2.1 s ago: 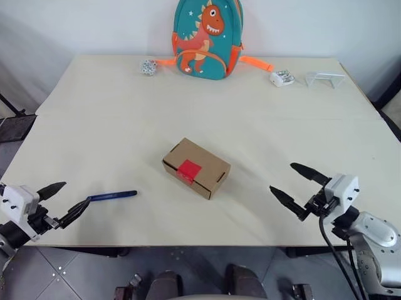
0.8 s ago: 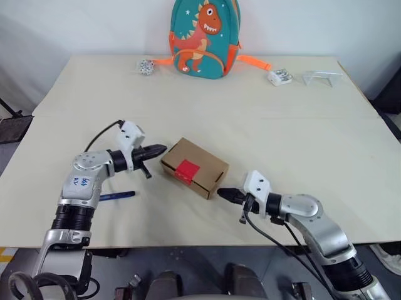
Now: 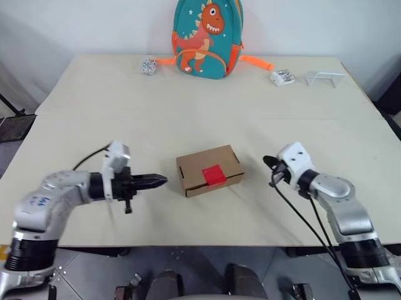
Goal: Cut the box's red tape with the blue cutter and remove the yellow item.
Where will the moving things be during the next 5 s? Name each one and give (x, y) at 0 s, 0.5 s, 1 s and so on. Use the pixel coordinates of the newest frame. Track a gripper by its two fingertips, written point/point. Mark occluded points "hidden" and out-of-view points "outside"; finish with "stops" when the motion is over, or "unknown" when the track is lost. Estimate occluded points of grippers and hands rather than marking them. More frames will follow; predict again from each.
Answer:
cardboard box with red tape: (210, 171) (212, 171) (216, 172) (226, 174) (220, 170) (216, 168) (220, 168) stops
left gripper: (167, 179)/(167, 181) (185, 145)/(185, 147) (190, 171)/(190, 173) (206, 183)/(206, 185) (207, 184)/(207, 186) (211, 188)/(211, 190) (209, 184)/(209, 186) (195, 172)/(195, 175) (145, 156)/(150, 166) (51, 186)/(66, 205) (81, 189)/(89, 213)
right gripper: (264, 157)/(263, 159) (233, 197)/(232, 199) (239, 172)/(238, 174) (241, 156)/(241, 158) (228, 142)/(228, 144) (220, 135)/(220, 137) (225, 137)/(225, 139) (232, 134)/(232, 137) (245, 136)/(244, 150) (237, 171)/(239, 215) (231, 181)/(234, 228)

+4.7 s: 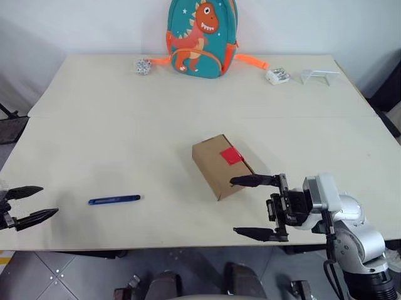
cardboard box with red tape: (222, 166) (222, 166) (222, 166) (224, 167) (226, 167) (229, 167) (231, 167) stops
blue cutter: (115, 199) (112, 201) (113, 201) (130, 202) (158, 206) (215, 213) (221, 216) (225, 216) (226, 216) (224, 216) (220, 214)
left gripper: (44, 188)/(59, 209) (106, 189)/(110, 216) (110, 191)/(113, 209) (128, 196)/(128, 208) (155, 203)/(154, 210) (212, 210)/(212, 217) (219, 213)/(220, 220) (224, 213)/(224, 220) (225, 213)/(225, 219) (225, 213)/(225, 219) (222, 207)/(221, 215)
right gripper: (229, 181)/(233, 229) (232, 181)/(235, 227) (233, 176)/(233, 221) (239, 174)/(239, 218) (253, 177)/(251, 219) (279, 202)/(276, 233) (259, 208)/(258, 219) (248, 210)/(248, 213) (243, 212)/(243, 215) (232, 214)/(232, 216) (245, 206)/(245, 212)

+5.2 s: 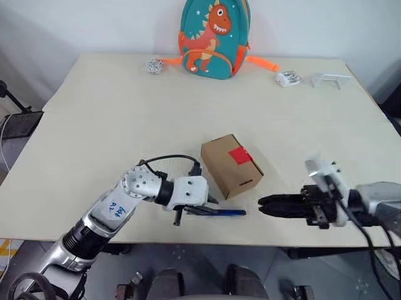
blue cutter: (218, 212) (217, 214) (219, 214) (219, 214) (219, 214) (228, 207) (245, 197) (254, 196) (255, 191) (253, 186) (251, 185)
left gripper: (219, 203)/(219, 213) (231, 184)/(229, 194) (213, 199)/(212, 231) (212, 202)/(214, 229) (211, 209)/(212, 219) (221, 203)/(220, 210) (236, 191)/(234, 198) (242, 187)/(239, 196) (242, 182)/(239, 191) (242, 179)/(239, 186) (240, 178)/(238, 186)
right gripper: (258, 201)/(259, 209) (259, 183)/(252, 200) (256, 199)/(253, 232) (255, 200)/(252, 235) (255, 196)/(251, 231) (257, 192)/(252, 220) (261, 187)/(253, 204) (259, 189)/(250, 201) (252, 189)/(245, 196) (241, 184)/(239, 188) (240, 182)/(238, 184)

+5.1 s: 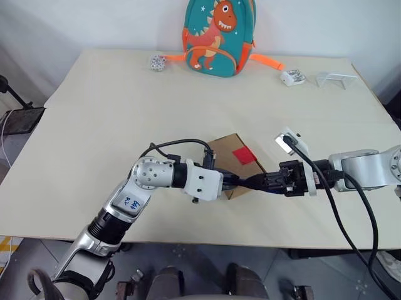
blue cutter: (251, 185) (250, 185) (250, 184) (250, 184) (254, 181) (272, 171) (290, 161) (276, 156) (264, 152) (260, 154) (258, 151)
left gripper: (240, 178)/(237, 186) (239, 177)/(236, 185) (239, 177)/(237, 185) (239, 176)/(237, 185) (233, 166)/(230, 182) (189, 141)/(193, 155) (182, 138)/(186, 146) (208, 146)/(209, 151) (228, 153)/(227, 155) stops
right gripper: (240, 182)/(238, 184) (239, 181)/(237, 183) (239, 181)/(237, 184) (238, 182)/(237, 184) (242, 178)/(241, 181) (263, 168)/(262, 171) (283, 159)/(282, 163) (267, 153)/(266, 157) (254, 149)/(252, 152) (250, 150)/(248, 153) (249, 147)/(247, 150)

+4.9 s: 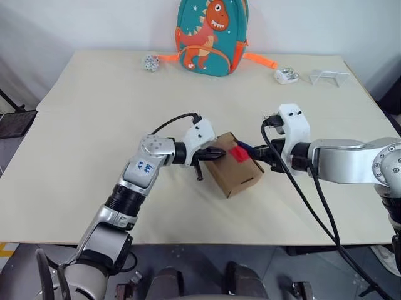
blue cutter: (259, 153) (259, 149) (261, 148) (262, 146) (259, 148) (259, 149) (265, 137) (260, 149) (259, 150) (260, 142) (259, 151)
right gripper: (249, 149)/(247, 152) (250, 146)/(248, 149) (251, 145)/(249, 148) (252, 143)/(250, 146) (249, 144)/(247, 148) (249, 146)/(247, 149) (254, 134)/(253, 137) (251, 145)/(249, 148) (250, 147)/(248, 150) (250, 139)/(248, 142) (249, 148)/(247, 151)

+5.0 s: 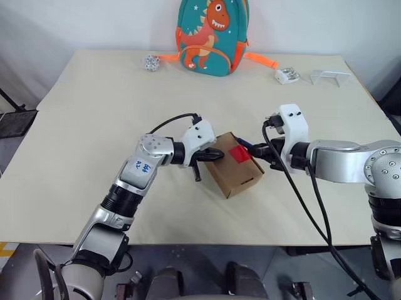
cardboard box with red tape: (232, 165) (232, 165) (233, 168) (232, 168) (235, 170) (237, 172) (237, 173) stops
blue cutter: (259, 151) (262, 154) (267, 159) (263, 161) (267, 164) (271, 168) (272, 171) (281, 177) (292, 183) (305, 163) (333, 157)
left gripper: (224, 153)/(224, 156) (224, 154)/(224, 156) (228, 154)/(227, 157) (230, 157)/(229, 159) (234, 159)/(233, 161) (236, 160)/(236, 163) (237, 162)/(237, 165) (239, 164)/(239, 166) (240, 164)/(240, 166) (240, 164)/(239, 166) (237, 163)/(236, 165)
right gripper: (249, 148)/(247, 151) (252, 151)/(250, 154) (257, 156)/(255, 159) (253, 158)/(251, 161) (257, 162)/(255, 165) (262, 164)/(260, 168) (262, 169)/(260, 172) (271, 174)/(269, 178) (283, 181)/(281, 184) (297, 161)/(295, 164) (327, 156)/(325, 159)

